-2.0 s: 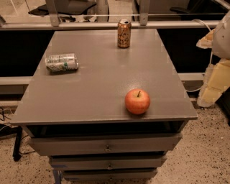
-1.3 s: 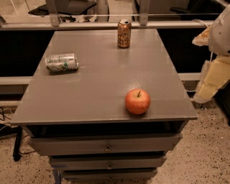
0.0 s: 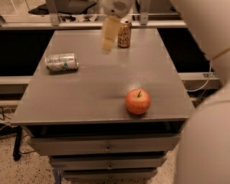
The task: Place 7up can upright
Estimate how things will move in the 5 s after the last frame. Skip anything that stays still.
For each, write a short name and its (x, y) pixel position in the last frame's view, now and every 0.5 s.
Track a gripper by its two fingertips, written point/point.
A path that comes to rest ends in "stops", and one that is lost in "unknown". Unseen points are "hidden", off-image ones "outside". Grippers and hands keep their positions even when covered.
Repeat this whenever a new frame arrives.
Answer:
robot gripper with yellow fingers: (106, 52)/(107, 34) (83, 52)/(86, 35) (72, 58)/(76, 40) (66, 64)/(70, 45) (63, 71)/(67, 50) (57, 76)/(62, 54) (55, 78)/(60, 56) (51, 78)/(57, 56) (47, 78)/(54, 56) (50, 75)/(54, 58) (54, 72)/(56, 59)

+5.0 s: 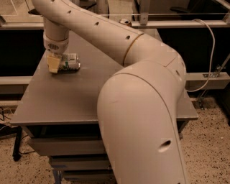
silver and green 7up can: (64, 62) (67, 57) (75, 49) (85, 47) (93, 49) (111, 47) (120, 48) (129, 45) (139, 43) (142, 45) (145, 48)
robot gripper with yellow fingers: (54, 72)/(56, 59) (56, 65)/(58, 53) (62, 56)/(65, 43) (72, 52)/(74, 39) (80, 52)/(84, 37) (99, 49)/(105, 34) (107, 49)/(115, 34) (118, 44)/(126, 32) (128, 39)/(138, 29) (134, 42)/(143, 32) (138, 44)/(146, 35)

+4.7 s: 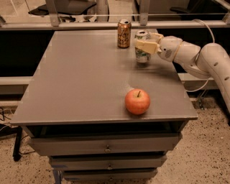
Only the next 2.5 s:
silver and green 7up can: (143, 46) (146, 49) stops
robot gripper with yellow fingers: (135, 43)/(144, 34) (139, 45)/(147, 36) (141, 46)/(149, 38) (142, 49)/(151, 38) (145, 55)/(155, 37) (156, 59)/(171, 36)

